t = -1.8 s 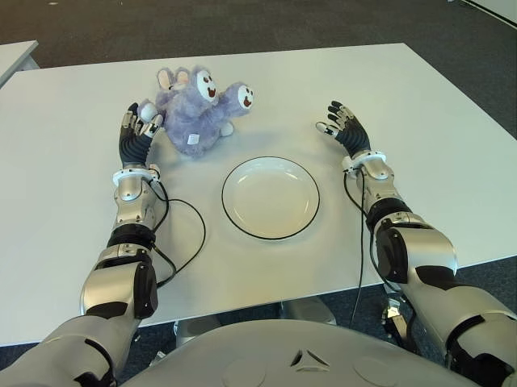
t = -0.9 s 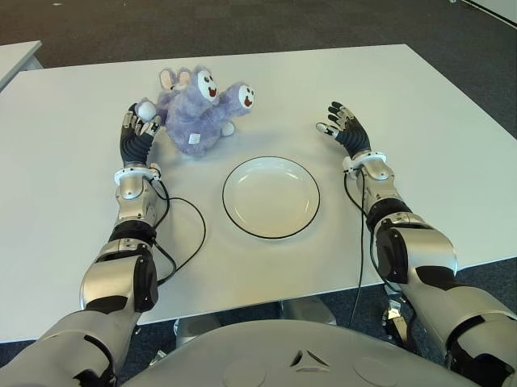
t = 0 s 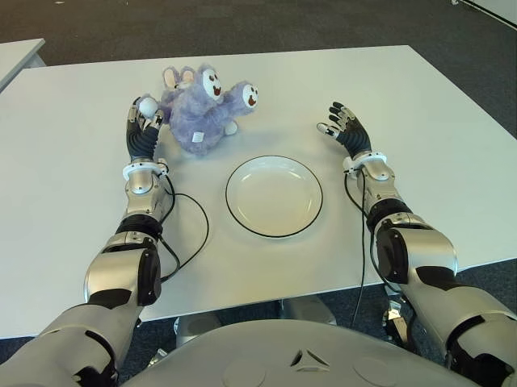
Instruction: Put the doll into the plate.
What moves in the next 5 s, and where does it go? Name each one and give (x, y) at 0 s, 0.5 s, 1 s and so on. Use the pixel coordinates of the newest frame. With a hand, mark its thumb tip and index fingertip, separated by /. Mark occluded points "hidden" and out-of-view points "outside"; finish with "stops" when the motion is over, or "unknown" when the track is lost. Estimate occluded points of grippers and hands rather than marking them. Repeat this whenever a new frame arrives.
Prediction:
purple plush rabbit doll: (200, 110) (200, 110) (202, 110) (204, 110) (210, 109) stops
left robot hand: (161, 112)/(140, 98) (167, 111)/(146, 98) (172, 110)/(152, 96) (175, 110)/(155, 95) (179, 108)/(160, 92) (182, 107)/(166, 91) (180, 105)/(173, 95) (180, 103)/(179, 98) (182, 104)/(183, 99) stops

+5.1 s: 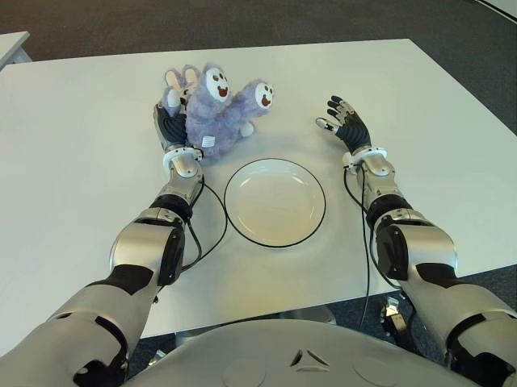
purple plush rabbit doll: (212, 110) (211, 109) (211, 108) (211, 108) (212, 107) (213, 105) (214, 103) (216, 100) (217, 96) (218, 96) (222, 97)
left robot hand: (183, 105)/(184, 100) (182, 103)/(183, 98) (181, 102)/(182, 97) (181, 101)/(181, 96) (180, 100)/(180, 94) (181, 96)/(182, 88) (182, 91)/(184, 81) (184, 83)/(185, 72) (185, 78)/(187, 65) (189, 78)/(190, 61) (193, 80)/(195, 61)

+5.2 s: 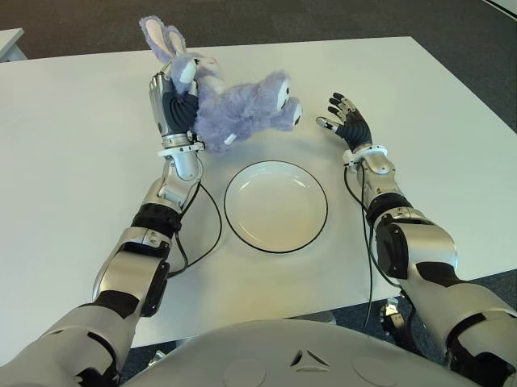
purple plush rabbit doll: (224, 98) (225, 98) (226, 98) (228, 98) (233, 99) (245, 105) (260, 116) (268, 124) (274, 131) (278, 137) (281, 140)
left robot hand: (195, 81)/(197, 62) (196, 81)/(199, 60) (199, 80)/(201, 58) (201, 78)/(204, 55) (207, 80)/(208, 56) (220, 83)/(219, 61) (234, 93)/(234, 70) (243, 100)/(245, 77) (249, 106)/(253, 82) (254, 109)/(260, 88) (257, 112)/(265, 92)

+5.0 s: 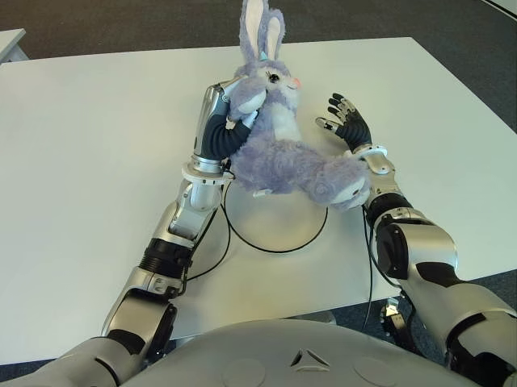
purple plush rabbit doll: (281, 140) (283, 150) (285, 160) (285, 165) (287, 164) (287, 164) (286, 161) (285, 158) stops
left robot hand: (257, 112)/(265, 92) (258, 121)/(267, 101) (260, 128)/(271, 109) (261, 132)/(272, 114) (262, 132)/(273, 113) (263, 132)/(274, 114) (263, 129)/(273, 111) (261, 126)/(271, 109) stops

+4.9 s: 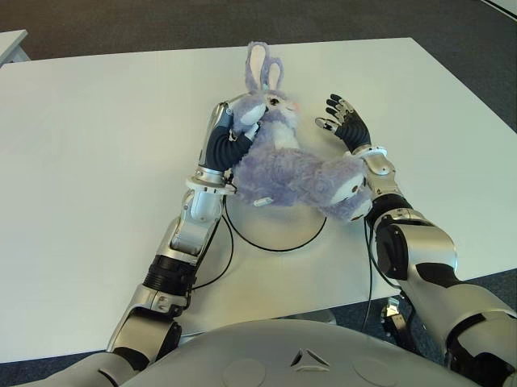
purple plush rabbit doll: (284, 156) (287, 159) (290, 162) (291, 165) (295, 170) (296, 173) stops
left robot hand: (259, 123)/(267, 109) (262, 126)/(271, 112) (265, 128)/(274, 114) (266, 130)/(275, 116) (270, 133)/(280, 119) stops

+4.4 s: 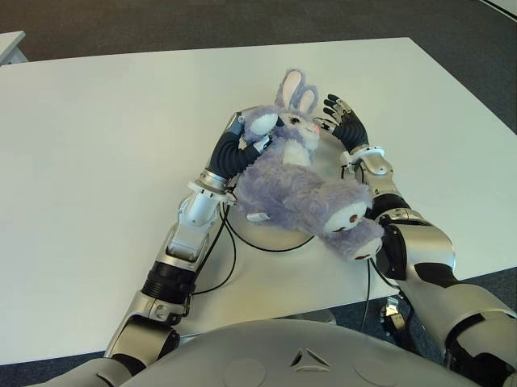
purple plush rabbit doll: (294, 178) (294, 177) (295, 175) (295, 175) (296, 176) (290, 183) (285, 187) (285, 187) (284, 187) (283, 186) (281, 184)
left robot hand: (271, 137)/(283, 124) (271, 136)/(282, 121) (271, 136)/(282, 119) (271, 136)/(283, 118) (272, 137)/(284, 118) (280, 136)/(287, 119) (287, 136)/(290, 98) (289, 139)/(287, 86) (290, 142)/(287, 86) (287, 144)/(281, 82) (278, 148)/(267, 71)

